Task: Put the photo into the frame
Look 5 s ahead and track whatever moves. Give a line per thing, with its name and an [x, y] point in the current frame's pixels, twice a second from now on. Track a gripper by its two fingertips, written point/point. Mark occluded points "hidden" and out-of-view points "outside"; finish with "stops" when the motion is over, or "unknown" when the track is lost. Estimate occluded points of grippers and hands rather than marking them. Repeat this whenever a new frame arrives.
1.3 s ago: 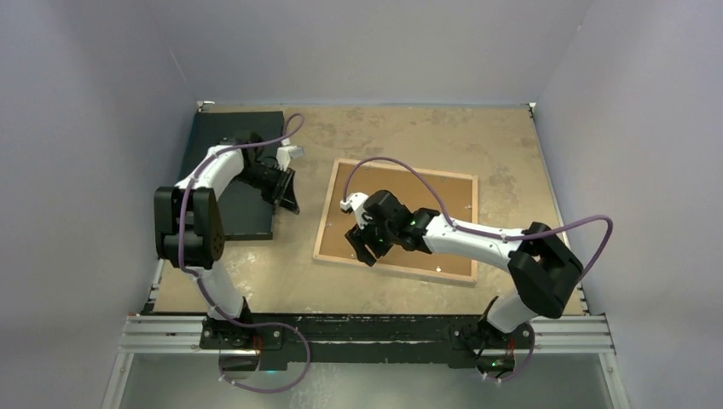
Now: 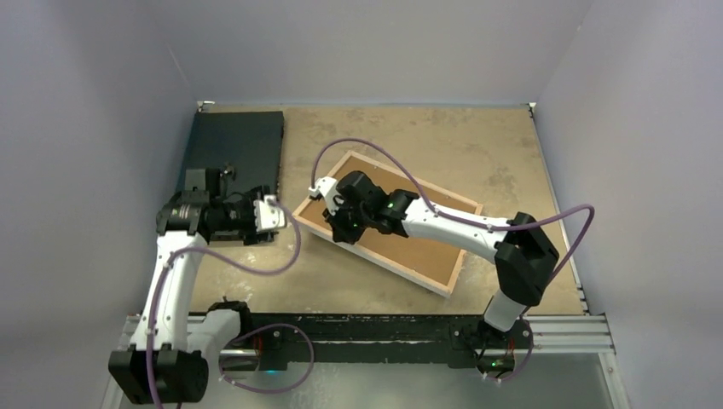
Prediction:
white wooden picture frame with photo: [392, 216] [385, 210] [378, 206] [372, 202] [370, 202] [374, 201] [386, 183] [395, 168] [389, 189] [383, 210] [382, 222]
robot's left gripper: [277, 204]/[279, 231] [304, 200]/[297, 223] [306, 201]/[304, 208] [308, 195]/[307, 202] [310, 193]/[309, 201] [312, 182]/[309, 202] [304, 149]/[309, 189] [285, 139]/[303, 172] [275, 147]/[295, 172] [269, 171]/[291, 191] [267, 183]/[292, 202]
robot's right gripper: [336, 236]/[337, 235] [318, 215]/[319, 215] [314, 210]/[315, 209] [337, 195]/[348, 176] [348, 225]/[359, 200] [356, 209]/[358, 204] [354, 173]/[358, 168] [407, 105]/[413, 103] [440, 125]/[445, 125] [426, 197]/[431, 199] [423, 201]/[446, 208]

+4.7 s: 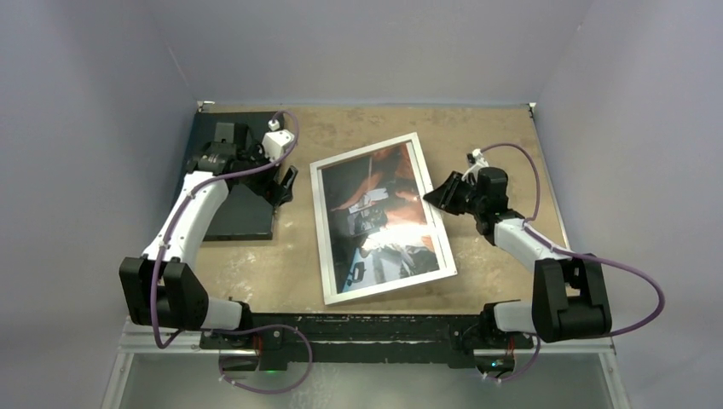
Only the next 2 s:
robot's left gripper: [269, 178]/[292, 198] [267, 178]/[292, 197] [239, 189]/[271, 196] [247, 188]/[277, 192] [246, 193]/[278, 197]
robot's right gripper: [427, 197]/[432, 198] [426, 198]/[450, 206] [470, 164]/[497, 179] [483, 191]/[512, 206] [470, 190]/[501, 197]

